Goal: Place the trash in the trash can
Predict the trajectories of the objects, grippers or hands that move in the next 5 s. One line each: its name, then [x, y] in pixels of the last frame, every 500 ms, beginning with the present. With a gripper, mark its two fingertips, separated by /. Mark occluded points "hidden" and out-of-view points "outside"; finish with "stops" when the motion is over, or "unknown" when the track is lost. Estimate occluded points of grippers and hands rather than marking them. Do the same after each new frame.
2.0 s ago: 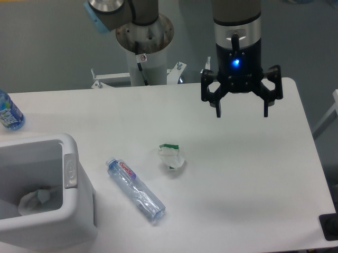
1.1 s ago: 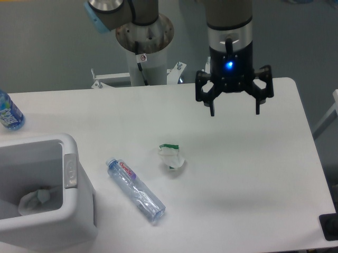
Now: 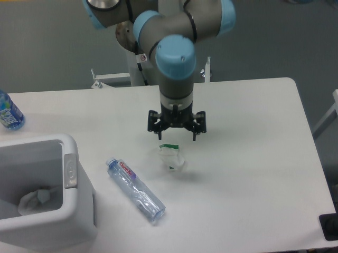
crumpled white and green wrapper: [172, 157] [172, 157] [172, 157] [174, 159] [183, 161] [195, 160] [209, 162] [185, 163] [94, 167] [46, 180] [51, 196]
gripper: [193, 138]/[161, 137] [179, 148]/[150, 147] [179, 152]/[151, 152] [177, 159]/[163, 159] [182, 156]/[182, 156] [195, 156]/[195, 156] [217, 154]/[217, 154] [210, 150]/[210, 150] [98, 157]/[98, 157] [48, 162]/[32, 158] [66, 167]/[16, 154]

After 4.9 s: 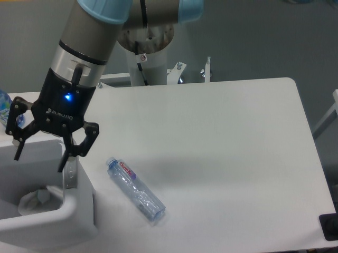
clear plastic bottle with red label: [136, 191] [136, 191] [136, 191] [136, 191] [136, 191] [136, 191] [136, 191] [137, 189] [142, 186] [147, 183] [149, 181]
gripper: [66, 168]/[15, 154] [121, 170]/[74, 163] [186, 180]/[148, 187] [209, 192]/[178, 206] [184, 204]/[155, 215] [172, 207]/[144, 218] [170, 204]/[142, 215] [167, 205]/[144, 215] [167, 207]/[148, 215] [167, 207]/[148, 214] [167, 205]/[148, 212]

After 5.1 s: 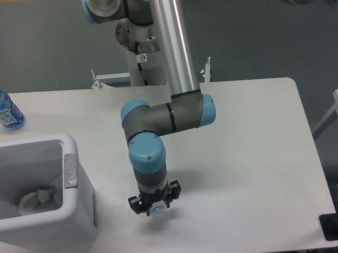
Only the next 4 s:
clear plastic bottle with red label: [149, 180] [158, 178] [170, 174] [143, 172] [78, 176] [42, 185] [29, 192] [26, 201] [26, 202]
gripper: [167, 205]/[149, 212] [180, 203]/[159, 211] [210, 204]/[185, 211] [199, 195]/[167, 198] [99, 205]/[61, 203] [54, 213]/[15, 209] [51, 223]/[4, 219] [87, 220]/[31, 217] [214, 184]/[163, 192]

